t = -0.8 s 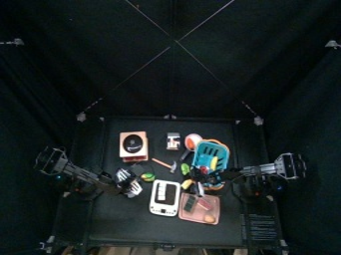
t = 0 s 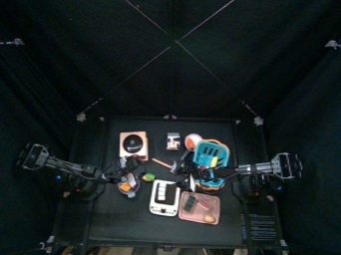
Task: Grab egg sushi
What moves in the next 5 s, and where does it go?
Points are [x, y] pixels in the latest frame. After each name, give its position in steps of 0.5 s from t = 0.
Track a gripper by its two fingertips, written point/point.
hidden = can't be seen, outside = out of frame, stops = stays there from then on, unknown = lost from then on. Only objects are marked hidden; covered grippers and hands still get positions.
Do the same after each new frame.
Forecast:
left gripper: [133, 185]/[123, 166] [129, 169]/[128, 159] [127, 172]/[127, 161] [124, 174]/[127, 164] [122, 174]/[127, 167] stops
right gripper: [192, 191]/[178, 185] [191, 183]/[177, 178] [189, 180]/[175, 175] [187, 183]/[173, 177] [182, 185]/[172, 181] [175, 186]/[172, 180] [173, 192]/[173, 184] [173, 192]/[174, 183] [179, 188]/[180, 174] [184, 194]/[185, 174] [188, 196]/[186, 176]

